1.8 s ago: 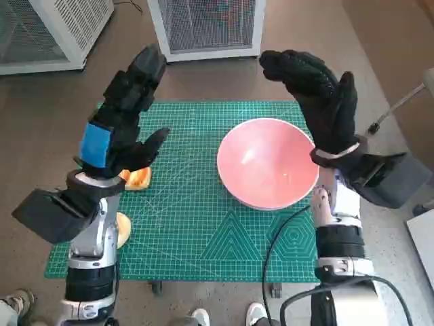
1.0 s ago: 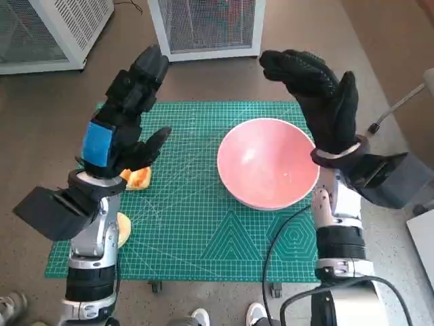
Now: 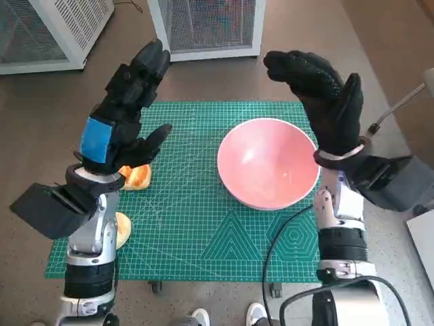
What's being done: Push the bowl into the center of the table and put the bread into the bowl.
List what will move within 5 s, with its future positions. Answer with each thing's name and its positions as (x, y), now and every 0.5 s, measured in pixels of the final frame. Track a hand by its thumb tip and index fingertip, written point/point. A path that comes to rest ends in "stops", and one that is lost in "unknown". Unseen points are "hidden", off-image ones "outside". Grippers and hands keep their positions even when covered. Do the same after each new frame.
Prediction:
pink bowl: (268, 164) (268, 164) (268, 164) (268, 164) (258, 169) (249, 173) (235, 175) (221, 177) (217, 178) stops
hand on the left: (170, 126)/(167, 52) (170, 127)/(166, 53) (170, 128)/(166, 53) (170, 128)/(167, 54) (167, 131)/(163, 57) (162, 134)/(158, 60) (158, 136)/(153, 63) (155, 138)/(149, 65) (151, 138)/(144, 65) (147, 138)/(138, 63) (142, 137)/(133, 62)
hand on the right: (355, 75)/(267, 57) (365, 80)/(301, 67) (375, 86)/(335, 77) (349, 107)/(317, 106) (324, 120)/(297, 122) (309, 126)/(283, 129) (295, 120)/(269, 123) (281, 115)/(255, 119) (293, 108)/(254, 107) (319, 96)/(259, 87) (345, 84)/(264, 66)

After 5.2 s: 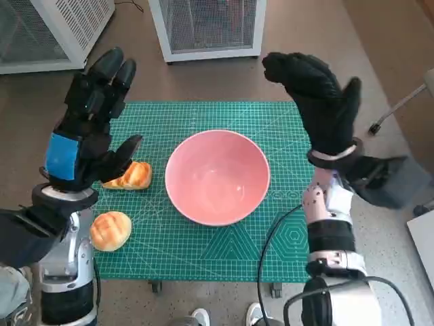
long ridged bread: (123, 176) (123, 176) (123, 176) (123, 176) (123, 176) (123, 176) (123, 176) hidden (123, 174) (123, 166) (122, 158)
hand on the left: (140, 137)/(131, 61) (140, 137)/(133, 56) (135, 144)/(132, 63) (121, 162)/(127, 89) (107, 181)/(122, 114) (106, 189)/(126, 129) (114, 190)/(135, 137) (121, 187)/(142, 148) (124, 185)/(144, 154) (123, 178)/(142, 148) (122, 171)/(139, 142)
hand on the right: (356, 79)/(266, 58) (362, 91)/(268, 67) (366, 98)/(271, 73) (368, 99)/(274, 73) (370, 100)/(277, 73) (372, 100)/(280, 73) (373, 100)/(281, 74) (372, 101)/(281, 75) (373, 102)/(281, 76) stops

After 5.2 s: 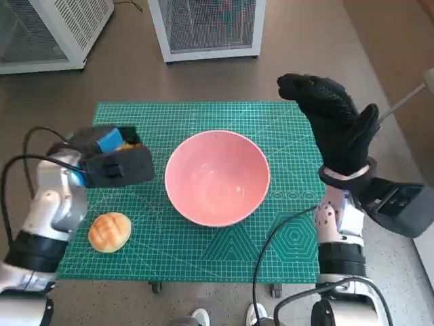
long ridged bread: (122, 154) (135, 139) (173, 145) (214, 160) (218, 163) (217, 172) (212, 192) (211, 186) stops
hand on the left: (122, 168)/(138, 139) (131, 158)/(154, 118) (163, 162)/(195, 123) (200, 171)/(236, 140) (206, 175)/(241, 145) (201, 177)/(239, 139) (197, 180)/(238, 129) (158, 200)/(190, 126) (116, 229)/(143, 142) (95, 255)/(122, 171) (93, 259)/(121, 182)
hand on the right: (374, 105)/(281, 79) (374, 107)/(281, 81) (373, 110)/(281, 84) (377, 111)/(285, 85) (383, 112)/(289, 85) (383, 113)/(289, 86) (382, 116)/(288, 88) (382, 119)/(289, 91) (382, 121)/(288, 95) stops

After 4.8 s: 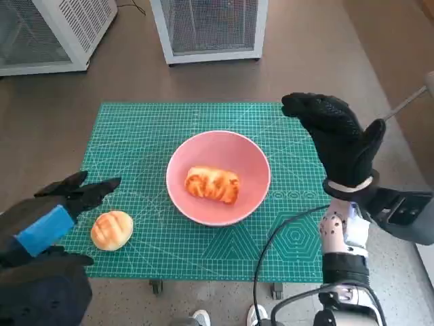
round bread bun: (110, 232) (110, 232) (110, 232) hidden (110, 232) (110, 229) (110, 212) (120, 177) (169, 147) (208, 145) (219, 151)
hand on the left: (92, 261)/(120, 180) (95, 256)/(123, 185) (98, 253)/(124, 191) (103, 249)/(124, 195) (106, 246)/(126, 204) (106, 243)/(128, 208) (102, 228)/(127, 194) (109, 195)/(138, 159) (159, 164)/(188, 129) (196, 160)/(228, 131) (207, 165)/(239, 137)
hand on the right: (381, 120)/(285, 98) (386, 120)/(288, 97) (387, 119)/(290, 96) (389, 117)/(292, 95) (391, 118)/(294, 95) (392, 118)/(295, 94) (391, 118)/(294, 95) (388, 118)/(292, 96) (386, 118)/(291, 96) (386, 120)/(290, 96) (387, 122)/(292, 98)

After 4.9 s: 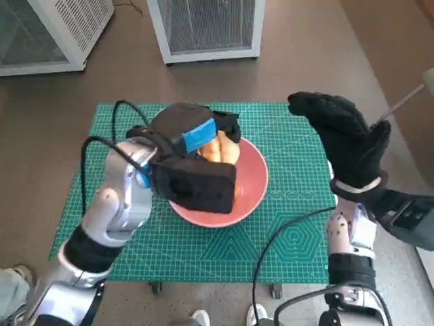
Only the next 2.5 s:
round bread bun: (218, 149) (222, 160) (229, 169) (219, 165) (215, 163) (215, 163)
hand on the left: (207, 164)/(238, 138) (206, 169)/(243, 134) (202, 166)/(237, 114) (193, 138)/(194, 57) (171, 118)/(157, 32) (153, 115)/(141, 33)
hand on the right: (387, 122)/(291, 98) (389, 123)/(294, 98) (392, 120)/(296, 93) (395, 105)/(294, 77) (391, 90)/(289, 62) (375, 78)/(279, 52)

